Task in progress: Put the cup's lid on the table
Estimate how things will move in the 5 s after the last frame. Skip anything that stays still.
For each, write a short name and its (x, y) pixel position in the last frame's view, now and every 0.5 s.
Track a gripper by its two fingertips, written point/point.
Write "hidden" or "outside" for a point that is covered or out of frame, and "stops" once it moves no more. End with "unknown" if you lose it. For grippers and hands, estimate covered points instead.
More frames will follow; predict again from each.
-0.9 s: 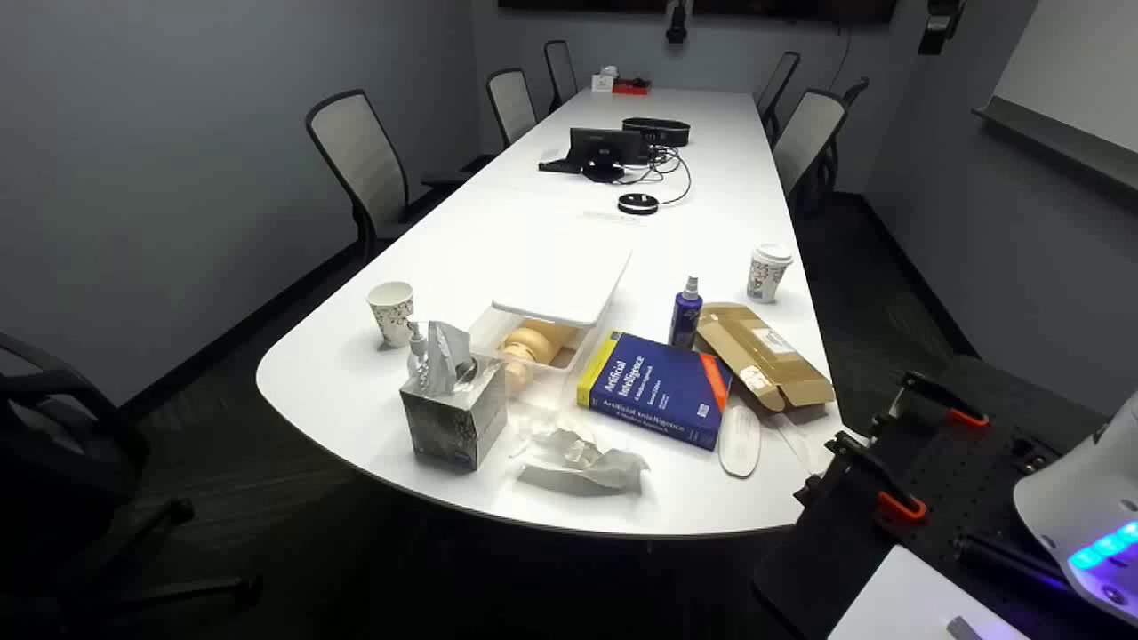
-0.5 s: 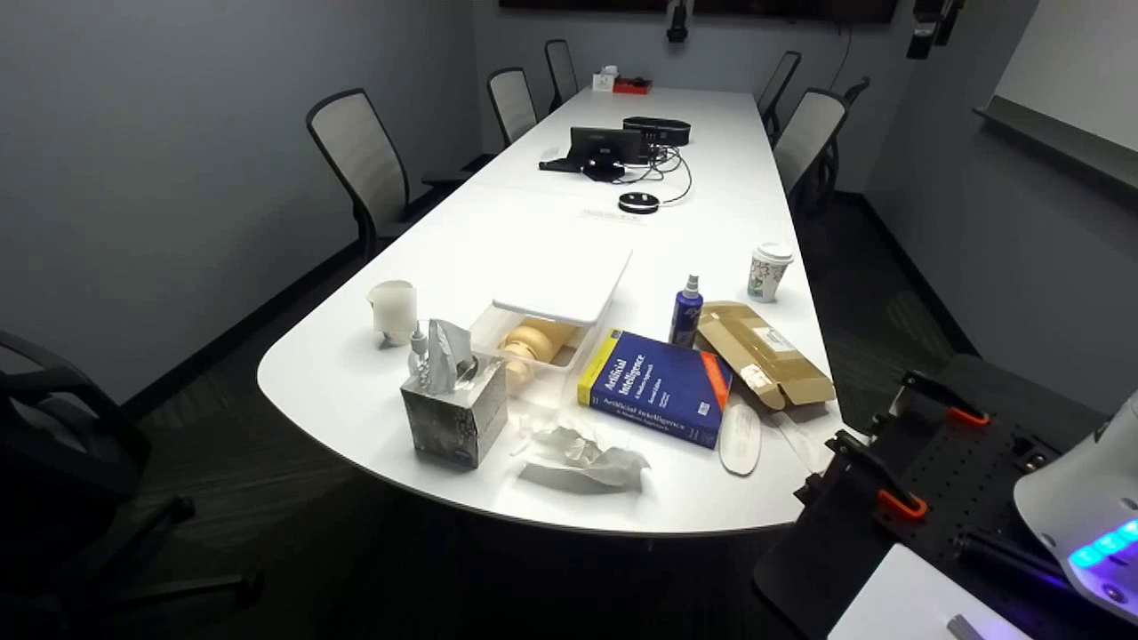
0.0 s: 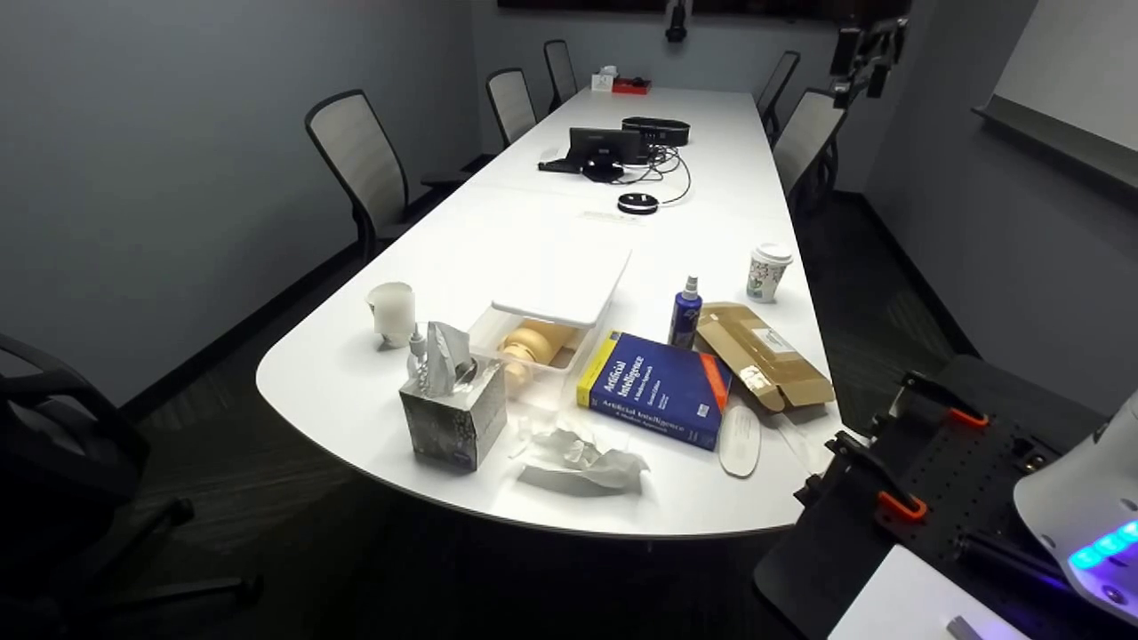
white plastic cup lid: (772, 254) (772, 254) (772, 254) (772, 254) (772, 254) (769, 254) (768, 252) (768, 249) (769, 243) (761, 225) (723, 207)
gripper: (871, 97)/(841, 107) (794, 178)/(760, 185) (779, 225)/(743, 230) (774, 242)/(738, 247) (779, 246)/(743, 251) (775, 244)/(743, 248) (761, 246)/(750, 247) (758, 248)/(754, 249) (759, 241)/(756, 241) (758, 219)/(754, 219) (714, 195)/(710, 195)

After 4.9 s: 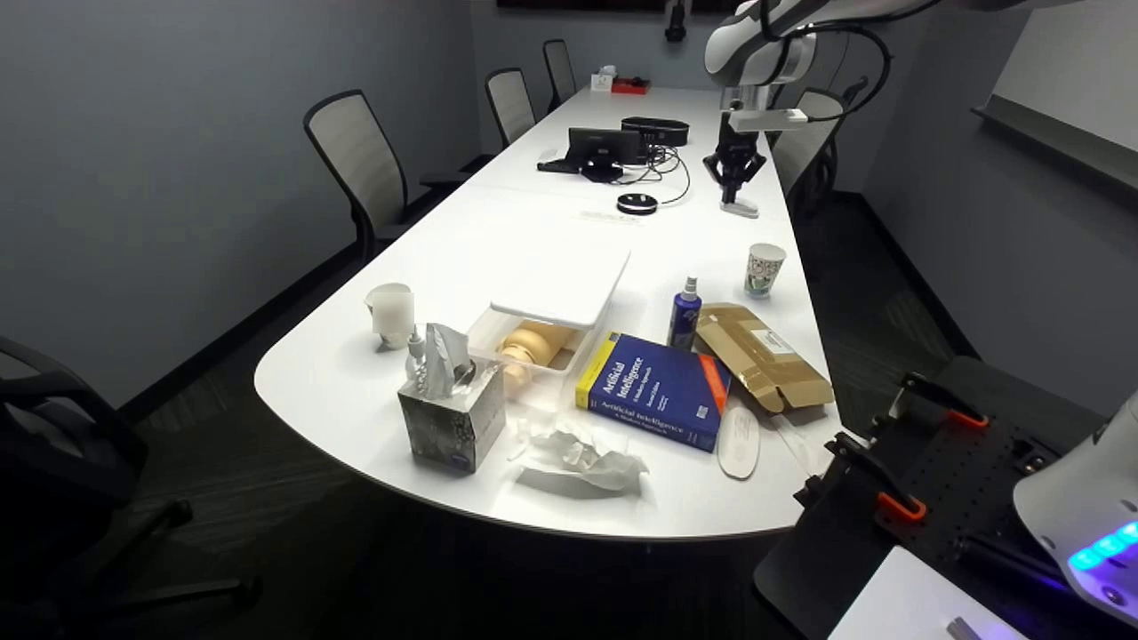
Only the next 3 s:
white plastic cup lid: (740, 208) (679, 210) (660, 268) (663, 301) (661, 310) (658, 319) (656, 327)
gripper: (729, 201)/(725, 201) (668, 203)/(665, 203) (650, 268)/(647, 268) (656, 298)/(653, 299) (652, 298)/(649, 299) (651, 304)/(642, 305) (670, 268)/(643, 271)

